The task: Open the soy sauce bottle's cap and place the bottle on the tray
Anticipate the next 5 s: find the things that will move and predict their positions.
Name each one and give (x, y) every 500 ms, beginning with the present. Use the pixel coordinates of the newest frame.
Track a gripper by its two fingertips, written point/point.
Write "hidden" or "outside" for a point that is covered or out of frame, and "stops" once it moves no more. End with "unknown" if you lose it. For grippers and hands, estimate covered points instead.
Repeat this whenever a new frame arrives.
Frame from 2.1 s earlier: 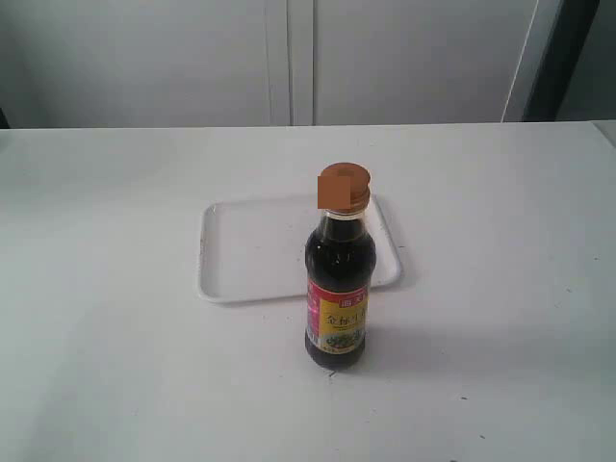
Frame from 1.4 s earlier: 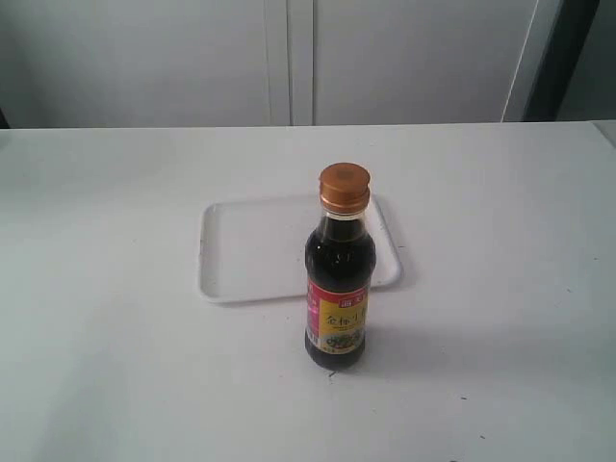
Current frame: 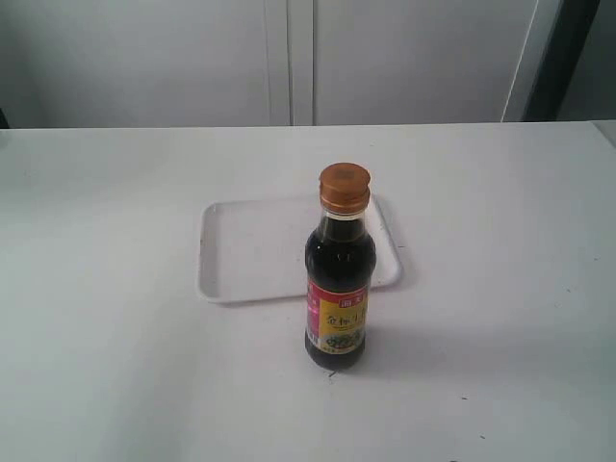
robot's left gripper: outside (109, 72)/(113, 73) (174, 96)/(176, 98) (211, 131)/(233, 161) (270, 166)/(303, 249) (294, 191)/(332, 266) (329, 208)/(369, 281) (338, 214)/(380, 281) (349, 212)/(391, 274) (352, 225)/(393, 284) (350, 234)/(391, 294)

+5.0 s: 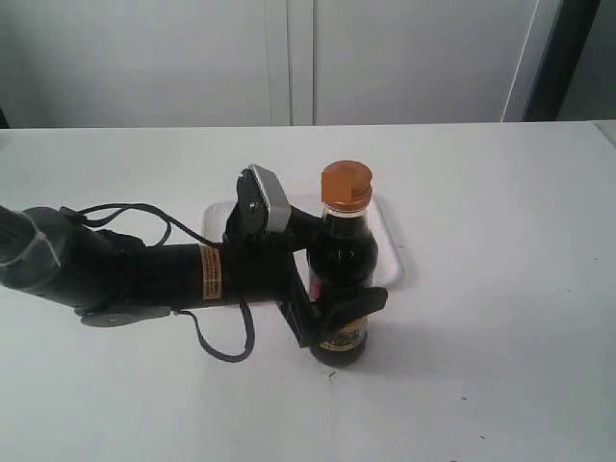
soy sauce bottle with orange flip cap: (342, 269) (346, 267) (346, 267) (346, 267) (346, 265) (346, 261) (345, 259) (344, 257) stops
robot's left gripper: (350, 234)/(391, 294) (368, 249)/(396, 294) (368, 249)/(396, 294) (368, 249)/(396, 294) (368, 249)/(396, 294) (363, 239)/(394, 281) (363, 239)/(394, 281) (362, 236)/(393, 278) stops
robot's right gripper: outside outside outside outside outside (581, 98)/(581, 98) (514, 140)/(514, 140) (485, 167)/(485, 166) (439, 185)/(439, 185) (415, 182)/(415, 182) (404, 178)/(404, 178)

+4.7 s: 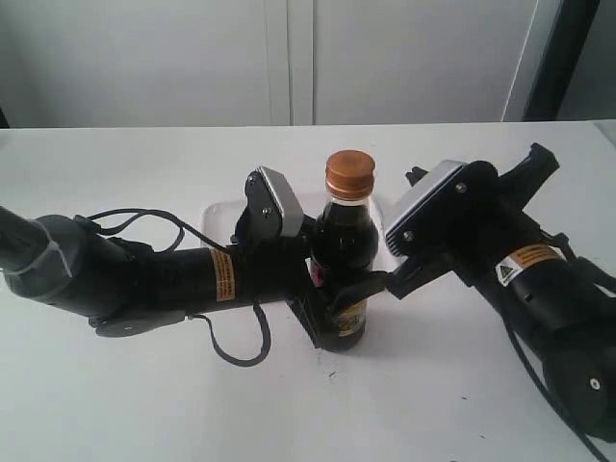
soy sauce bottle with orange flip cap: (344, 255) (343, 254) (343, 254) (343, 254) (342, 253) (339, 250) (338, 248) (336, 245) stops
robot's left gripper: (359, 235)/(391, 276) (358, 235)/(390, 276) (358, 235)/(390, 276) (357, 235)/(389, 276) (356, 234)/(388, 274) (353, 233)/(386, 271) (351, 231)/(385, 269) stops
robot's right gripper: (408, 180)/(408, 180) (407, 169)/(407, 169) (394, 151)/(394, 151) (387, 157)/(387, 157) (367, 164)/(367, 164) (365, 162)/(365, 162) (362, 157)/(362, 156) (352, 132)/(352, 132) (356, 89)/(357, 88) (420, 79)/(420, 79) (454, 72)/(454, 72)

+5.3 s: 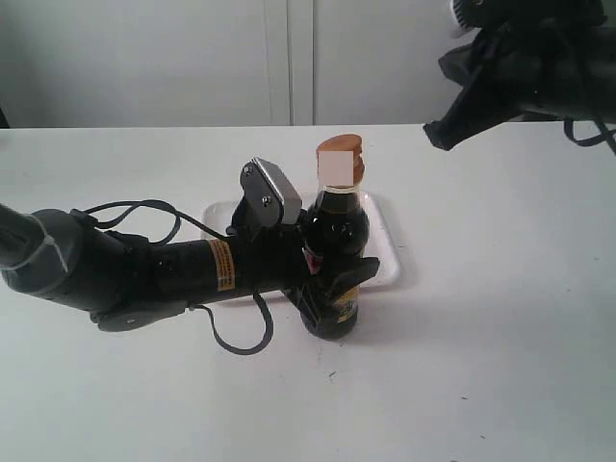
soy sauce bottle with orange flip cap: (335, 242) (335, 242) (335, 242) (335, 242) (332, 215) (314, 162) (286, 141) (273, 138) (280, 141) (287, 153) (288, 158)
robot's left gripper: (348, 228)/(382, 265) (348, 228)/(382, 265) (348, 228)/(383, 265) (348, 228)/(383, 265) (340, 211)/(376, 247) (335, 148)/(377, 179) (274, 120)/(316, 141) (276, 122)/(317, 142) (289, 128)/(327, 147) (294, 138)/(331, 155) (295, 146)/(332, 163)
robot's right gripper: (440, 70)/(440, 70) (464, 172)/(464, 172) (577, 182)/(577, 182) (603, 172)/(603, 172) (590, 167)/(590, 167) (586, 162)/(586, 162) (583, 157)/(583, 157) (583, 155)/(583, 155) stops

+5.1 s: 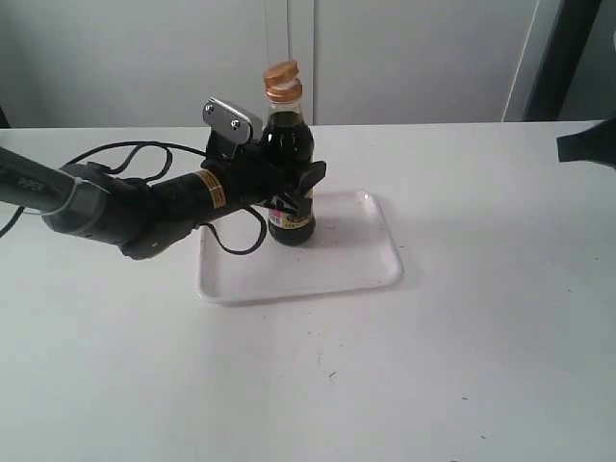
robot's left gripper: (295, 146)/(332, 163) (292, 138)/(337, 153) (293, 130)/(340, 145) (293, 79)/(344, 96) (300, 54)/(351, 70) (298, 21)/(352, 36) outside/(336, 13) outside/(270, 1) (164, 27)/(168, 28) (93, 51)/(97, 53) (32, 87)/(36, 88)
robot's right gripper: (584, 150)/(584, 150) (583, 147)/(583, 147) (581, 145)/(581, 145) (580, 144)/(580, 144) (580, 143)/(580, 143) (580, 142)/(580, 142) (579, 141)/(579, 141) (578, 140)/(578, 140) (576, 142)/(576, 142) (554, 144)/(554, 144) (560, 161)/(560, 161)

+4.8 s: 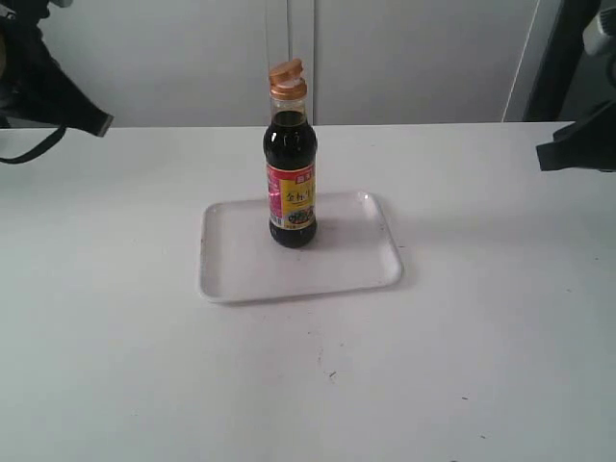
robot's left gripper: (54, 79)/(58, 81) (12, 97)/(17, 99) outside outside outside outside outside outside outside outside outside
robot's right gripper: (558, 144)/(558, 144) (610, 182)/(610, 181) outside outside outside stops

